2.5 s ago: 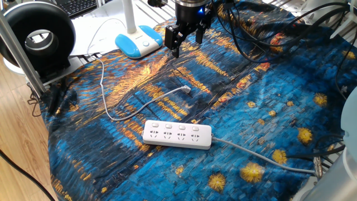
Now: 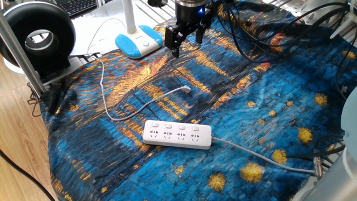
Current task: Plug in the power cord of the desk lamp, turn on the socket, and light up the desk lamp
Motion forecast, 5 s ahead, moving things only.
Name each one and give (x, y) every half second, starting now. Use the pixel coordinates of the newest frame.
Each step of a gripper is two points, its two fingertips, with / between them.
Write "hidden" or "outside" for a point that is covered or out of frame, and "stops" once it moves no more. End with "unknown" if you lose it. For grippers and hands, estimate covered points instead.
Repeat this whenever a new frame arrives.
gripper: (176, 56)/(198, 43) (176, 56)/(198, 43) (176, 56)/(198, 43) (176, 51)/(189, 45) (176, 47)/(179, 46) (177, 58)/(179, 56) (173, 63)/(175, 62) (173, 64)/(175, 62) (178, 60)/(180, 59) (181, 63)/(183, 62) (190, 68)/(192, 66)

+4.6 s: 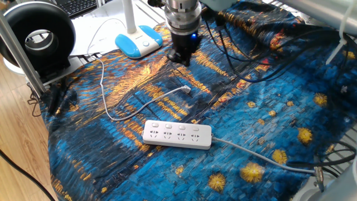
gripper: (187, 67)/(189, 65) (187, 70)/(189, 68) (182, 73)/(184, 71) (179, 73)/(180, 71) (179, 70)/(184, 62) (173, 73)/(177, 66) (169, 79)/(174, 72) (169, 82)/(175, 74) (170, 84)/(176, 76) (172, 83)/(178, 75) (171, 82)/(176, 73)

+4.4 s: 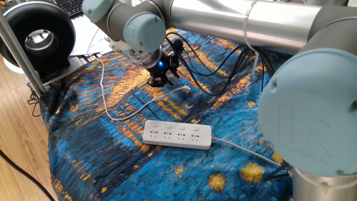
gripper: (172, 84)/(177, 76) (173, 81)/(177, 74) (169, 83)/(176, 72) (172, 84)/(178, 73) (175, 88)/(181, 78) (177, 91)/(183, 81) (179, 91)/(185, 81) (179, 92)/(185, 82) stops

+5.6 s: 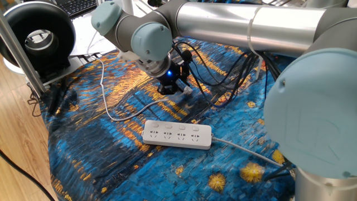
gripper: (183, 91)/(188, 84) (182, 92)/(188, 86) (181, 88)/(185, 84) (176, 86)/(181, 81) (179, 88)/(184, 82) (179, 91)/(185, 86) (181, 91)/(187, 86) (183, 91)/(189, 86) stops

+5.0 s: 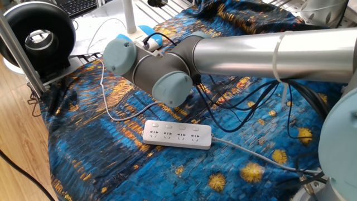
white lamp plug: (188, 92) hidden hidden (188, 93) (189, 94) (187, 91) (182, 86) (172, 85) (162, 97) (155, 111) (155, 113)
gripper: (185, 92)/(190, 87) (186, 92)/(192, 87) (188, 92)/(193, 87) (189, 94)/(194, 90) (191, 94)/(195, 90) (190, 94)/(192, 92) (180, 82)/(182, 80) (171, 88)/(172, 85) (160, 102)/(160, 100) (154, 112)/(154, 110) (153, 113)/(153, 110)

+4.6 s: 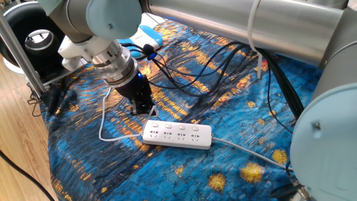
white lamp plug: (155, 111) (155, 114) (155, 118) (155, 121) (156, 124) stops
gripper: (154, 112)/(155, 109) (153, 113)/(153, 110) (152, 119)/(153, 117) (154, 123)/(154, 120) (154, 125)/(155, 123) stops

